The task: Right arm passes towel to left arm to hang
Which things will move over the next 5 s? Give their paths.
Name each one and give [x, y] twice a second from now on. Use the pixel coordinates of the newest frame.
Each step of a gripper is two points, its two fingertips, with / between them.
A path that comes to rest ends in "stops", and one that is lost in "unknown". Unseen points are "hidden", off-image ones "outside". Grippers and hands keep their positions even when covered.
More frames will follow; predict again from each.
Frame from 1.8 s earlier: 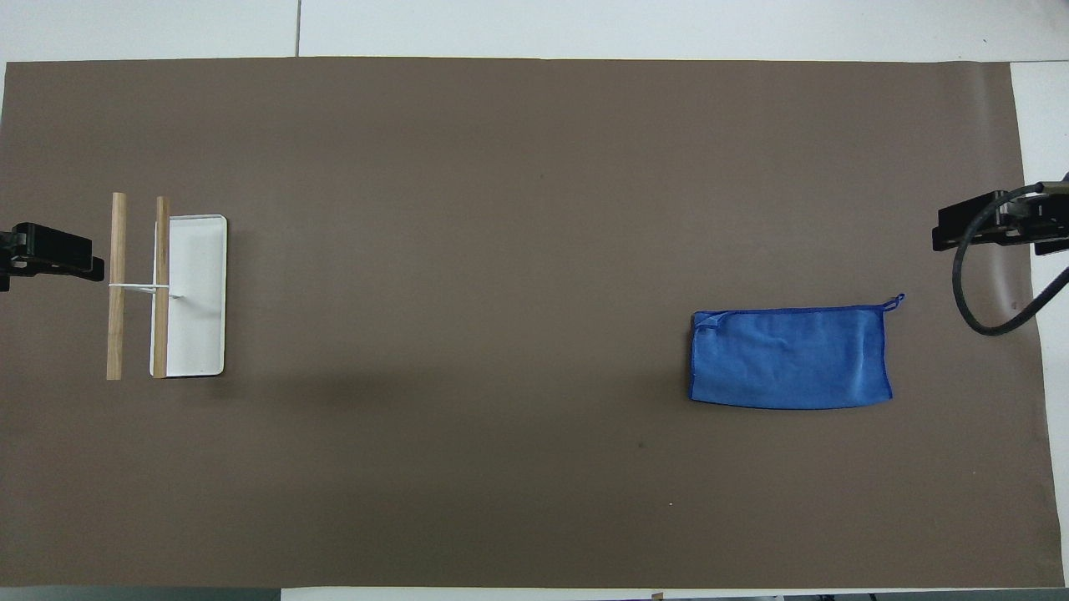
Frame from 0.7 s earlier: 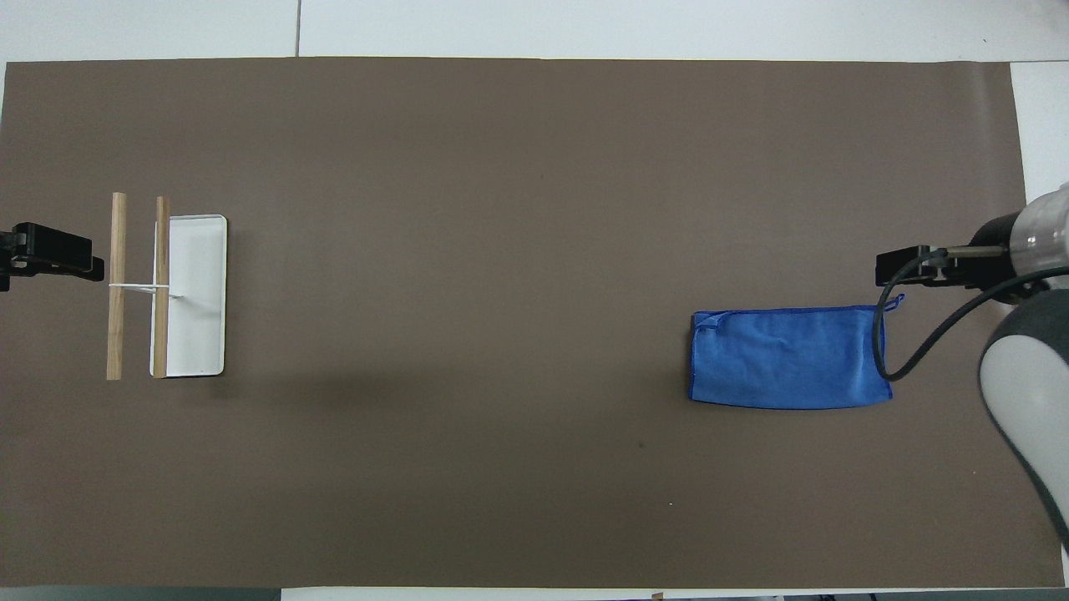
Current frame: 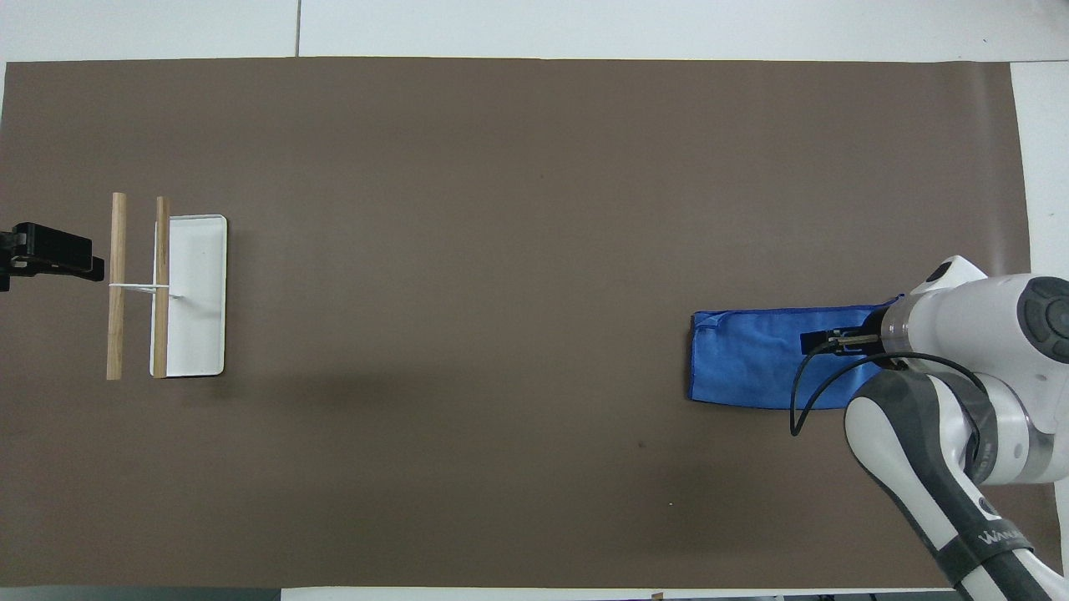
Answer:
blue towel: [790, 357] [790, 357] [790, 357] [790, 357] [793, 355] [811, 332] [805, 289] [682, 223] [514, 186] [380, 192] [337, 212]
robot's left gripper: [94, 270]/[5, 281] [94, 270]/[5, 281] [94, 270]/[5, 281] [94, 270]/[5, 281] [94, 270]/[5, 281] [94, 270]/[5, 281] [94, 270]/[5, 281] [94, 270]/[5, 281] [94, 270]/[5, 281] [119, 270]/[30, 276] [168, 233]/[93, 267]
robot's right gripper: [870, 342]/[807, 346] [873, 360]/[813, 362] [866, 352]/[808, 355] [860, 352]/[802, 357] [846, 355]/[804, 359] [839, 339]/[834, 339] [858, 289]/[853, 289] [672, 213]/[668, 211] [509, 150]/[506, 145] [403, 162]/[403, 156] [353, 183]/[353, 177]

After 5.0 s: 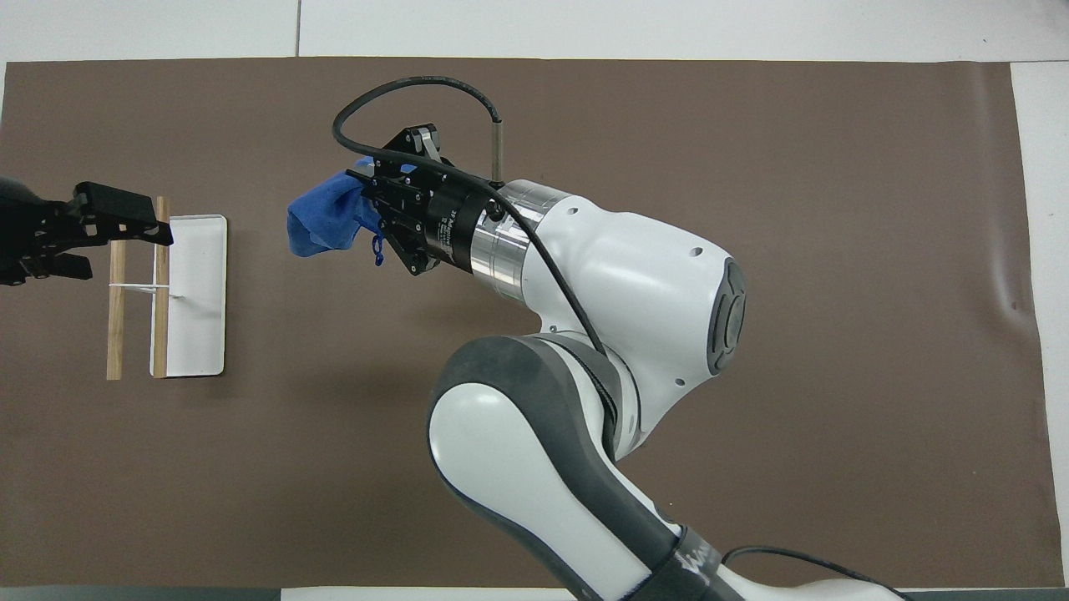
blue towel: [337, 212] [322, 212] [307, 212] [307, 212] [306, 209] [312, 203] [309, 208] [293, 223] [234, 260] [176, 273] [144, 247]
robot's left gripper: [163, 235]/[87, 267] [241, 207]/[205, 280] [265, 210]/[265, 288] [287, 205]/[297, 266] [298, 225]/[298, 227] [295, 222]/[295, 224] [292, 216]/[292, 218] [246, 220]/[246, 222] [171, 239]/[170, 241] [89, 228]/[87, 229] [32, 203]/[31, 204]
robot's right gripper: [355, 182]/[354, 175] [325, 182]/[324, 175] [320, 182]/[319, 175] [320, 182]/[319, 175] [320, 181]/[320, 175] [334, 186]/[328, 153] [469, 160]/[439, 87] [582, 154]/[533, 107] [687, 166]/[626, 146] [838, 191]/[766, 183] [971, 216]/[883, 210]

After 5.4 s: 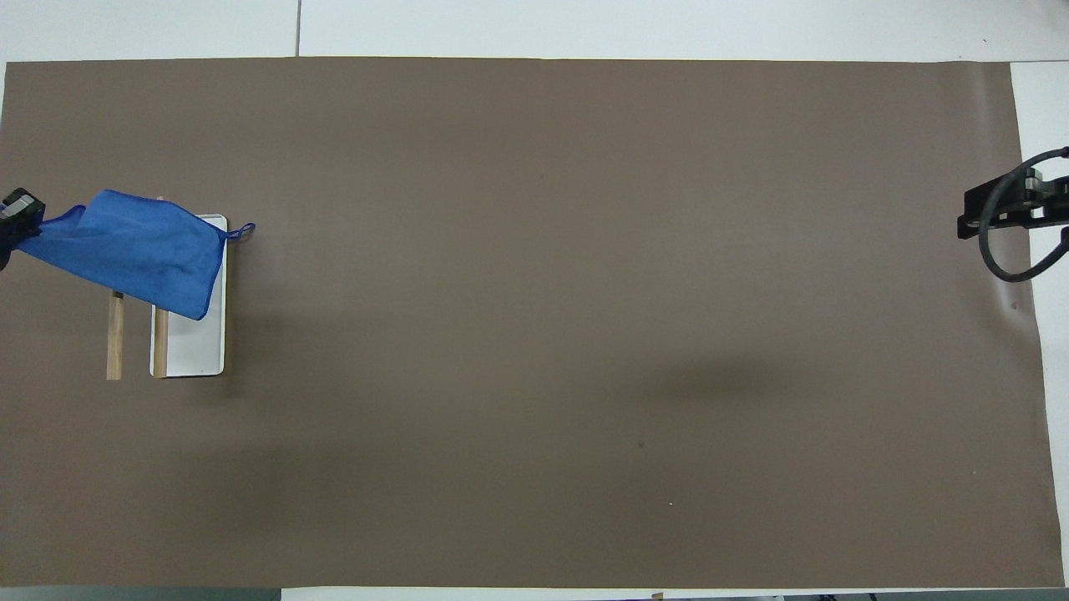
blue towel: [134, 249] [145, 252] [162, 255] stops
robot's left gripper: [23, 227]/[22, 228] [34, 261]/[28, 267] [21, 225]/outside [73, 166]/[15, 219] [150, 167]/[72, 200] [95, 201]/[8, 221] [103, 263]/[18, 274] [85, 262]/outside [90, 256]/outside stops
robot's right gripper: [1064, 237]/[966, 227] [1049, 258]/[953, 249] [1048, 259]/[952, 250] [1047, 261]/[951, 252] [1047, 261]/[951, 252] [1047, 261]/[951, 252] [1047, 261]/[951, 252] [1043, 257]/[948, 247] stops

